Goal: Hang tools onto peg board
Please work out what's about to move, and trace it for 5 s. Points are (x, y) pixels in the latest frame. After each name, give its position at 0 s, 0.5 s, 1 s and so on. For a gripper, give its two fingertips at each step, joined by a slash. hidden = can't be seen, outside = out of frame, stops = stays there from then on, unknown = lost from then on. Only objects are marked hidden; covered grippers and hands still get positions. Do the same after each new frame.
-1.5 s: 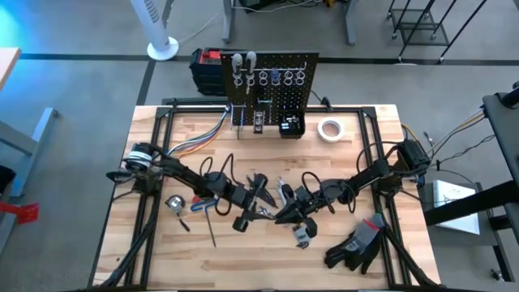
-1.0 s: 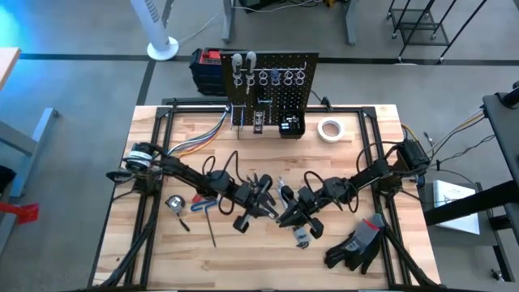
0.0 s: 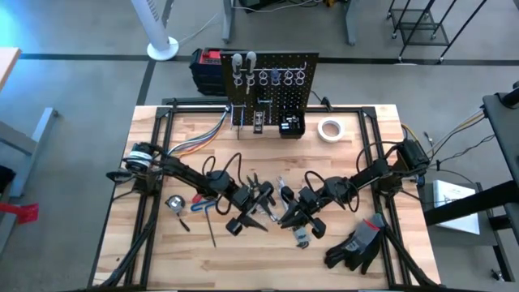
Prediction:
large silver wrench: (270, 214) (271, 212) (271, 211) (270, 201) (259, 185) (247, 177) (243, 176) stops
small silver wrench: (283, 195) (283, 195) (283, 195) (283, 195) (283, 195) (283, 195) (284, 197) (285, 199) (285, 202) (281, 195) (271, 192)
medium silver wrench: (285, 189) (285, 189) (285, 189) (285, 189) (285, 189) (285, 190) (286, 191) (287, 192) (289, 191) (289, 200) (286, 204)
robot's left gripper: (276, 220)/(269, 230) (281, 215)/(274, 224) (279, 217)/(278, 219) (276, 203)/(276, 203) (255, 183)/(255, 184) (252, 185)/(252, 185) (250, 187)/(250, 187) (249, 188)/(249, 188) (248, 189)/(248, 189) (250, 192)/(250, 192) (261, 198)/(261, 200)
robot's right gripper: (280, 225)/(279, 224) (279, 222)/(278, 221) (278, 221)/(277, 220) (280, 220)/(275, 214) (280, 213)/(275, 204) (272, 208)/(272, 203) (279, 191)/(283, 186) (279, 181)/(283, 177) (279, 181)/(281, 178) (270, 191)/(271, 188) (263, 193)/(263, 189)

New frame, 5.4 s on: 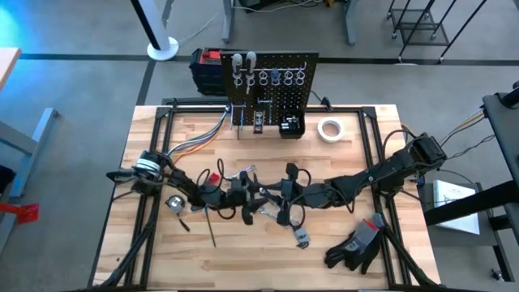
small silver wrench: (265, 191) (264, 187) (264, 183) (263, 182) (242, 174) (238, 154) (234, 145) (232, 143) (233, 133) stops
robot's left gripper: (271, 189)/(272, 198) (268, 186)/(270, 194) (273, 181)/(275, 189) (274, 183)/(274, 183) (248, 178)/(248, 178) (242, 154)/(242, 154) (238, 149)/(238, 149) (236, 142)/(236, 142) (241, 135)/(241, 136) (226, 135)/(229, 139) (217, 146)/(221, 150)
robot's right gripper: (261, 192)/(262, 188) (265, 178)/(267, 175) (264, 179)/(265, 176) (264, 178)/(264, 178) (268, 185)/(269, 183) (269, 184)/(270, 182) (271, 184)/(272, 182) (271, 180)/(272, 179) (271, 180)/(272, 179) (269, 186)/(272, 182) (265, 200)/(268, 194)

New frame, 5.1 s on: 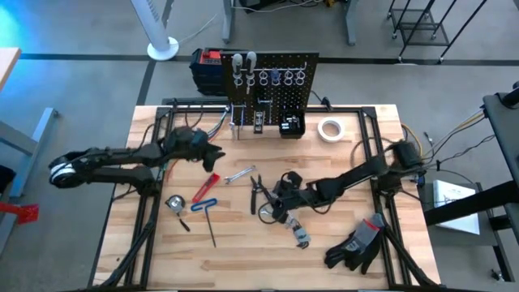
medium silver wrench: (285, 209) (285, 209) (285, 209) (285, 208) (283, 199) (276, 188) (268, 192) (264, 193) (264, 194) (266, 202) (268, 201)
robot's left gripper: (222, 149)/(225, 154) (233, 160)/(234, 166) (233, 162)/(235, 169) (237, 166)/(239, 172) (243, 173)/(243, 179) (264, 183)/(264, 191) (262, 187)/(263, 194) (260, 188)/(261, 195) (259, 189)/(261, 196) (266, 195)/(266, 204) (269, 197)/(269, 206)
robot's right gripper: (269, 199)/(272, 192) (279, 197)/(282, 191) (277, 195)/(279, 190) (277, 196)/(278, 196) (279, 186)/(279, 186) (279, 178)/(279, 178) (276, 194)/(276, 192) (274, 194)/(272, 186) (274, 192)/(274, 192) (276, 200)/(276, 200) (275, 202)/(275, 202)

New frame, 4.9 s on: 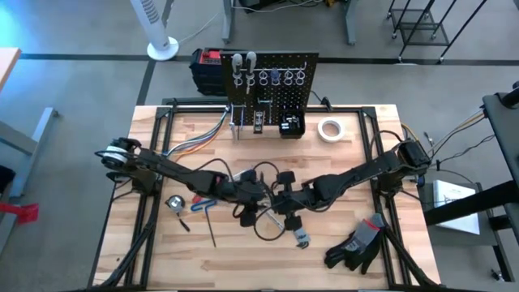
medium silver wrench: (268, 201) (269, 198) (272, 195) (274, 192) (276, 190) (276, 190) (277, 190) (275, 192) (274, 194) (275, 193) (275, 190)
robot's left gripper: (266, 197)/(266, 206) (270, 200)/(270, 204) (269, 200)/(269, 201) (265, 197)/(265, 197) (266, 196)/(266, 196) (268, 193)/(268, 193) (268, 194)/(268, 195) (266, 199)/(266, 204) (266, 196)/(265, 202) (276, 194)/(276, 203) (278, 197)/(278, 197)
robot's right gripper: (275, 202)/(275, 202) (275, 201)/(275, 201) (275, 199)/(275, 198) (288, 193)/(294, 184) (280, 196)/(286, 187) (274, 196)/(278, 188) (268, 191)/(269, 189) (271, 195)/(271, 194) stops

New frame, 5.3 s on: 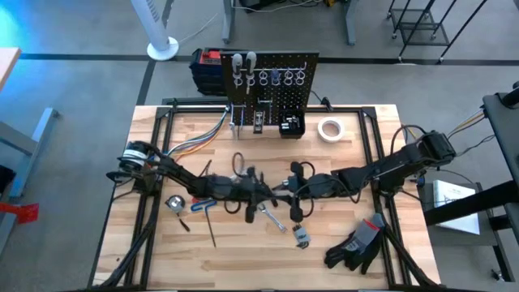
medium silver wrench: (276, 188) (254, 166) (234, 146) (228, 139) (229, 137) (229, 135) stops
robot's left gripper: (276, 193)/(276, 193) (252, 169)/(252, 169) (234, 155)/(234, 156) (230, 153)/(230, 154) (230, 152)/(230, 152) (224, 146)/(226, 148) (228, 152)/(231, 157) (227, 165)/(230, 171) (228, 160)/(232, 164) (233, 162)/(236, 166) (237, 171)/(240, 176)
robot's right gripper: (272, 198)/(272, 192) (273, 196)/(274, 181) (272, 197)/(273, 184) (272, 196)/(273, 183) (273, 196)/(274, 183) (272, 196)/(274, 183) (270, 195)/(273, 183) (255, 193)/(258, 183) (247, 179)/(246, 170) (247, 173)/(245, 166) (248, 175)/(248, 171)

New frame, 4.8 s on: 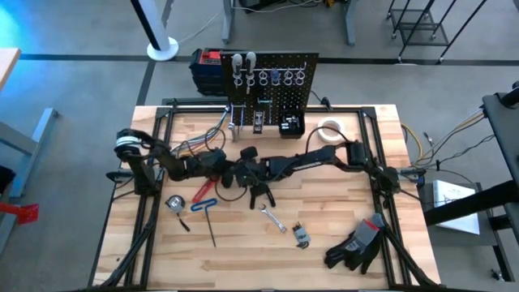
large silver wrench: hidden hidden hidden (247, 190) (249, 194) (256, 196) (256, 193) (257, 191) (258, 189) hidden hidden
black pliers: (260, 191) (260, 191) (260, 191) (262, 194) hidden hidden hidden hidden (267, 200) stops
red utility knife: (206, 188) (206, 188) (206, 188) (215, 184) (218, 186) stops
robot's left gripper: (236, 168)/(239, 173) (238, 174)/(241, 179) (241, 181)/(243, 186) (244, 192)/(244, 197) (237, 187)/(236, 192) (248, 193)/(246, 199) (253, 189)/(253, 196) (255, 188)/(256, 195) (260, 183)/(261, 190) (264, 183)/(265, 189) (264, 187)/(264, 188)
robot's right gripper: (248, 175)/(246, 169) (248, 175)/(248, 172) (249, 181)/(248, 178) (252, 185)/(252, 185) (256, 191)/(256, 191) (260, 190)/(260, 190) (260, 191)/(260, 191) (271, 192)/(271, 192) (279, 189)/(278, 179) (276, 189)/(274, 179) (276, 186)/(276, 182)

